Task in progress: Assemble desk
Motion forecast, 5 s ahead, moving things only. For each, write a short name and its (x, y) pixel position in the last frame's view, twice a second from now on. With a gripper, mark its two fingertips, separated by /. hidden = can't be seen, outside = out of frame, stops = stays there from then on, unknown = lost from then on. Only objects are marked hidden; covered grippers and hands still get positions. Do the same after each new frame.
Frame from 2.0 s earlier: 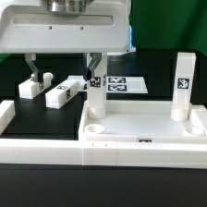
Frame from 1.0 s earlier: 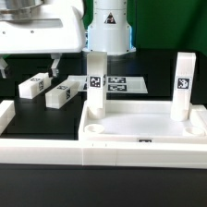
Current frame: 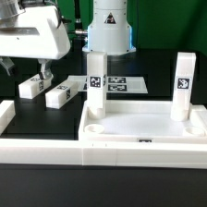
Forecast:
white desk leg: (62, 93) (62, 93) (62, 93) (62, 93) (62, 93) (62, 93) (62, 93) (62, 93) (63, 93) (64, 92) (59, 85)
gripper: (16, 75)/(42, 78) (20, 83)/(47, 84) (28, 84)/(55, 84) (35, 86)/(61, 85) (33, 87)/(58, 88) (36, 87)/(59, 91) (38, 89)/(62, 93) (42, 97)/(67, 101) (47, 98)/(68, 102) (50, 99)/(61, 101) (40, 87)/(51, 88)

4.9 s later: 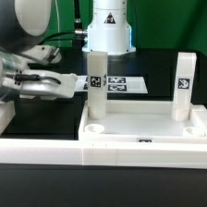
white desk leg: (60, 86) (58, 80) (52, 71) (44, 72) (39, 74) (33, 82) (62, 74) (91, 72) (120, 79) (158, 79) (169, 81)
gripper: (42, 92)/(53, 92) (43, 77)/(56, 76) (37, 81)/(50, 80) (28, 66)/(43, 65) (21, 62)/(37, 61) (18, 62)/(35, 62) (68, 38)/(87, 37) (68, 43)/(87, 42) (117, 47)/(138, 46) (146, 45)/(167, 44) (161, 48)/(182, 47)

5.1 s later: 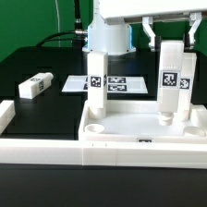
white desk leg: (170, 81) (183, 85) (197, 88) (199, 90) (202, 91) (201, 94) (199, 97) (200, 99) stops
gripper: (161, 49)/(182, 48) (182, 57)/(202, 56) (190, 57)/outside (196, 59)/outside (199, 60)/outside (197, 62)/outside (196, 67)/outside (196, 69)/outside (184, 69)/outside (187, 55)/outside (186, 55)/outside

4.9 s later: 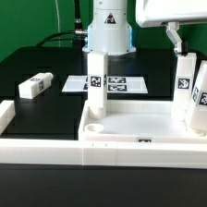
gripper: (187, 54)/outside (184, 58)/outside (185, 63)/outside (184, 72)/outside (193, 72)/outside (193, 71)/outside (192, 71)/outside (196, 70)/outside (199, 70)/outside (191, 68)/outside (183, 72)/outside

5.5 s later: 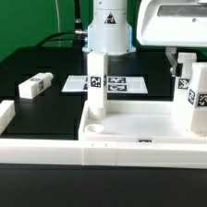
gripper: (181, 75)/outside (183, 77)/outside (193, 78)/outside (193, 78)/outside (191, 77)/outside (192, 77)/outside (196, 77)/(205, 82) (199, 77)/(205, 84) (189, 77)/outside (186, 78)/outside (183, 77)/outside

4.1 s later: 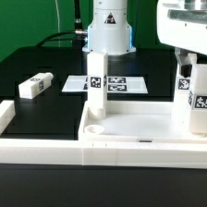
gripper: (189, 77)/outside (184, 78)/outside (183, 77)/outside (181, 79)/outside (193, 80)/outside (193, 79)/outside (194, 79)/outside (197, 79)/outside (201, 80)/outside (197, 77)/outside (189, 78)/outside

